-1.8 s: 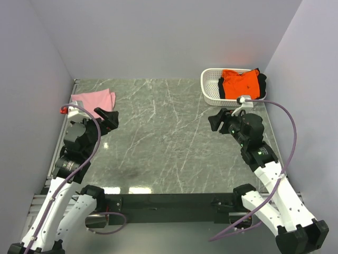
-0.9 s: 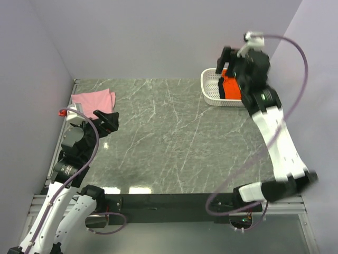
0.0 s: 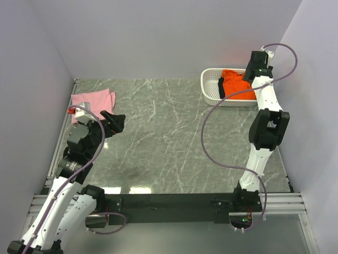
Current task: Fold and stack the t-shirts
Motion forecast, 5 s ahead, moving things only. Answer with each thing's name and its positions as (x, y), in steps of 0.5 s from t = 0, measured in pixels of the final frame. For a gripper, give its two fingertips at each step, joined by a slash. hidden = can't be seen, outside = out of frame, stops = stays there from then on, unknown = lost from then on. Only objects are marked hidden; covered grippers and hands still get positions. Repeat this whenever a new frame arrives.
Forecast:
orange t-shirt: (241, 85) (241, 85) (241, 85) (241, 85) (241, 85) (241, 85) (241, 85) (239, 80) (211, 117) (193, 142) (191, 145)
robot's left gripper: (109, 120)/(124, 115) (110, 119)/(125, 115) (111, 119)/(127, 115) (112, 119)/(127, 115) (112, 119)/(127, 115) (112, 119)/(127, 115) (112, 119)/(127, 115) (112, 119)/(128, 115) (110, 119)/(126, 114) (140, 131)/(155, 132) (177, 158)/(191, 167)
robot's right gripper: (249, 80)/(260, 83) (249, 87)/(258, 90) (253, 85)/(262, 87) (254, 87)/(262, 90) (254, 86)/(262, 89) (254, 88)/(261, 89) (256, 89)/(256, 89) (252, 69)/(252, 69) (231, 74)/(231, 74) (208, 118)/(218, 120) (213, 120)/(224, 122)

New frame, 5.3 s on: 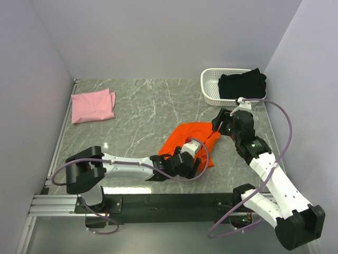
orange t-shirt: (190, 145) (190, 145) (187, 143) (171, 138) (164, 143) (164, 143) (164, 143) (164, 143) (163, 142) (162, 134) (159, 121)
robot's left gripper: (184, 163)/(196, 171) (191, 168)/(198, 172) (186, 160)/(186, 160) (138, 110)/(139, 109) (125, 132)/(137, 130) (131, 156)/(140, 154) (135, 162)/(143, 161) (135, 162)/(143, 161) (143, 158)/(143, 158) (122, 111)/(122, 111) (90, 90)/(90, 90)
robot's right gripper: (213, 120)/(224, 123) (214, 121)/(225, 123) (214, 123)/(225, 126) (204, 131)/(214, 132) (183, 150)/(192, 149) (177, 157)/(187, 155) (177, 157)/(186, 156) (176, 157)/(186, 156) (180, 161)/(188, 159) (190, 142)/(190, 142) (236, 110)/(237, 111)

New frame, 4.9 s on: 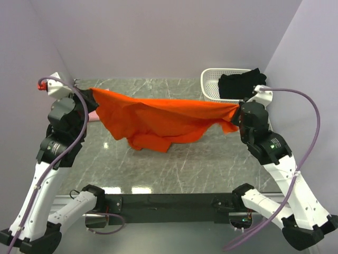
orange t-shirt: (160, 117) (159, 141) (159, 141) (159, 141) (159, 141) (159, 137) (167, 117) (175, 142) (173, 141) (167, 116) (161, 98)
robot's left gripper: (90, 89)/(90, 89) (116, 118)/(116, 118) (118, 118)/(118, 118) (118, 118)/(118, 118) (118, 118)/(118, 118) (115, 106)/(115, 106) (92, 68)/(92, 68) (83, 87)/(83, 87) (135, 62)/(135, 62) (112, 25)/(112, 25) (128, 124)/(134, 124)
robot's right gripper: (237, 109)/(237, 109) (214, 135)/(223, 137) (198, 157)/(206, 157) (194, 158)/(201, 159) (200, 161)/(200, 161) (208, 128)/(208, 128) (242, 90)/(242, 90) (277, 98)/(277, 98) (224, 80)/(224, 80) (226, 35)/(226, 35) (215, 120)/(215, 120)

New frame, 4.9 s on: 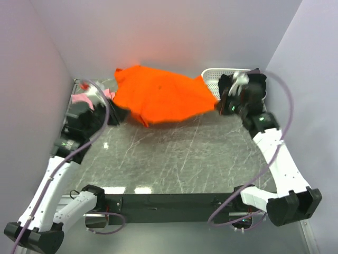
orange t-shirt: (161, 95) (161, 116) (161, 125) stops
robot's left gripper: (128, 110)/(130, 110) (114, 124)/(130, 123) (135, 144)/(149, 141) (142, 158)/(157, 156) (139, 170)/(153, 167) (131, 167)/(147, 162) (121, 181)/(138, 173) (125, 184)/(135, 178) (130, 182)/(131, 181) (132, 178)/(132, 178) (129, 173)/(129, 173)
robot's right gripper: (215, 105)/(215, 105) (214, 125)/(226, 126) (201, 136)/(211, 137) (190, 136)/(199, 138) (189, 135)/(198, 137) (197, 138)/(207, 141) (198, 132)/(208, 134) (200, 127)/(210, 129) (201, 129)/(211, 132) (204, 146)/(215, 148) (210, 149)/(220, 153)

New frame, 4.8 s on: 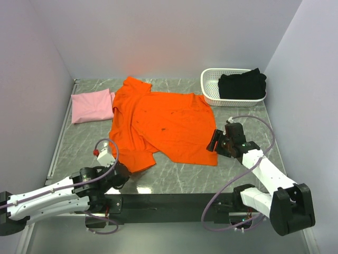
orange t-shirt: (161, 126) (161, 126) (161, 126) (161, 127) (163, 131) (166, 134) (167, 133) (167, 130) (167, 126) stops
robot's left gripper: (130, 173)/(130, 173) (126, 164)/(126, 164) (123, 164)/(123, 164) (123, 165)/(123, 165) (128, 169)/(128, 169) (130, 169)/(130, 169) (138, 158)/(138, 158) (134, 133)/(134, 133) (138, 120)/(138, 120) (134, 110)/(134, 110) (131, 109)/(131, 109)
robot's right gripper: (207, 148)/(218, 151) (211, 156)/(220, 160) (211, 163)/(218, 166) (216, 166)/(216, 166) (220, 169)/(220, 169) (221, 174)/(221, 174) (215, 160)/(215, 160) (217, 153)/(217, 153) (216, 142)/(216, 142) (217, 140)/(217, 140) (220, 139)/(220, 139)

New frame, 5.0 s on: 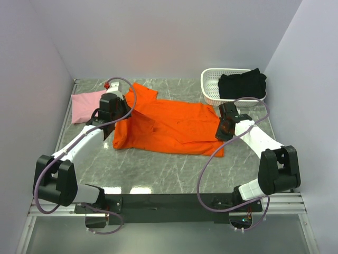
robot's left gripper: (131, 109)/(131, 109) (129, 108)/(129, 108) (129, 109)/(129, 109) (119, 101)/(135, 98) (115, 133)/(130, 127) (116, 142)/(126, 138) (117, 145)/(127, 141) (119, 147)/(126, 144) (119, 145)/(126, 142) (121, 146)/(127, 144) (123, 145)/(123, 145)
robot's right gripper: (220, 139)/(220, 139) (221, 137)/(221, 137) (221, 138)/(221, 138) (217, 133)/(226, 137) (216, 145)/(228, 150) (213, 147)/(225, 152) (213, 148)/(224, 153) stops

